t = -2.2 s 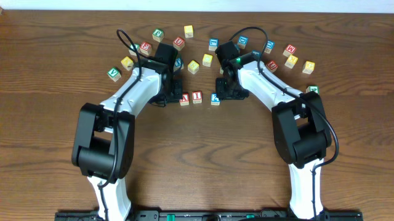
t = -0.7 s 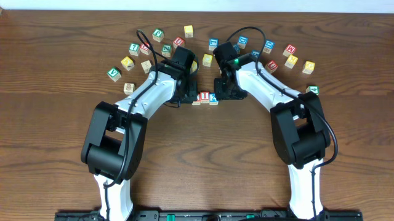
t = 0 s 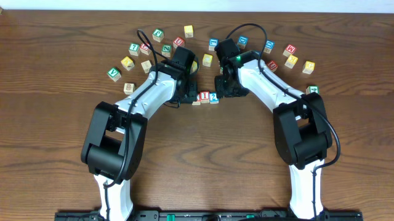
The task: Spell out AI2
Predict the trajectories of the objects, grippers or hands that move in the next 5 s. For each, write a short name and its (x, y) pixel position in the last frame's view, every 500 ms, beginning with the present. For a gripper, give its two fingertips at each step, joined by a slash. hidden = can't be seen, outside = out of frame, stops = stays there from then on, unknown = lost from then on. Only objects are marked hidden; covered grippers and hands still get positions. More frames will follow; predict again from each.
robot's left gripper: (186, 97)/(191, 97) (185, 98)/(191, 98) (181, 98)/(186, 99) (163, 85)/(169, 85) (156, 85)/(162, 85) (148, 84)/(153, 83) stops
robot's right gripper: (220, 94)/(233, 93) (221, 96)/(235, 95) (227, 91)/(240, 91) (214, 71)/(215, 70) (202, 80)/(202, 80) (201, 82)/(201, 82) (201, 84)/(201, 84) (201, 87)/(201, 87) (203, 89)/(203, 89) (204, 91)/(204, 91) (207, 85)/(209, 85)

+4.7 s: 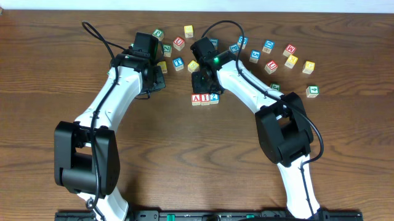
robot's left gripper: (148, 85)/(153, 84) (153, 86)/(159, 85) (165, 89)/(170, 88) (174, 95)/(179, 94) (182, 95)/(187, 95) (188, 99)/(192, 99) (188, 98)/(193, 98) (188, 97)/(193, 96) (188, 94)/(193, 94) (187, 95)/(192, 94) (180, 97)/(185, 96)
robot's right gripper: (202, 89)/(203, 89) (218, 85)/(221, 85) (225, 96)/(226, 96) (223, 96)/(224, 96) (221, 97)/(222, 97) (220, 98)/(221, 98) (221, 100)/(222, 99) (220, 96)/(222, 96) (220, 96)/(222, 96) (221, 96)/(223, 96) (228, 97)/(231, 97)

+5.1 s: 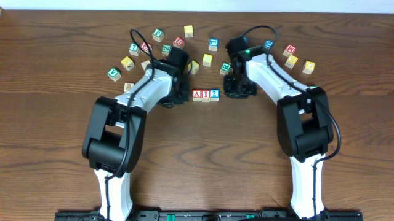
robot's left gripper: (174, 99)/(178, 99) (129, 73)/(139, 71) (100, 74)/(134, 66) (100, 74)/(134, 66) (100, 74)/(134, 66) (100, 74)/(134, 66) (100, 74)/(134, 66) (100, 74)/(134, 66) (100, 74)/(134, 66) (100, 74)/(134, 66) (92, 71)/(127, 62)
robot's right gripper: (233, 97)/(236, 97) (248, 66)/(259, 67) (274, 68)/(305, 71) (290, 68)/(328, 73) (291, 59)/(330, 63) (290, 79)/(328, 78) (283, 121)/(317, 118) (279, 126)/(312, 124) stops

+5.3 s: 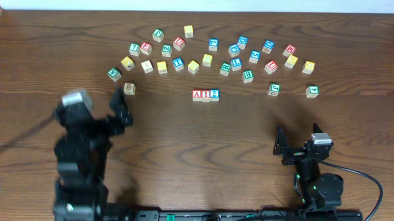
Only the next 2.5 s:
robot's left gripper: (85, 96)/(119, 88) (96, 125)/(126, 118) (97, 129)/(128, 122) stops

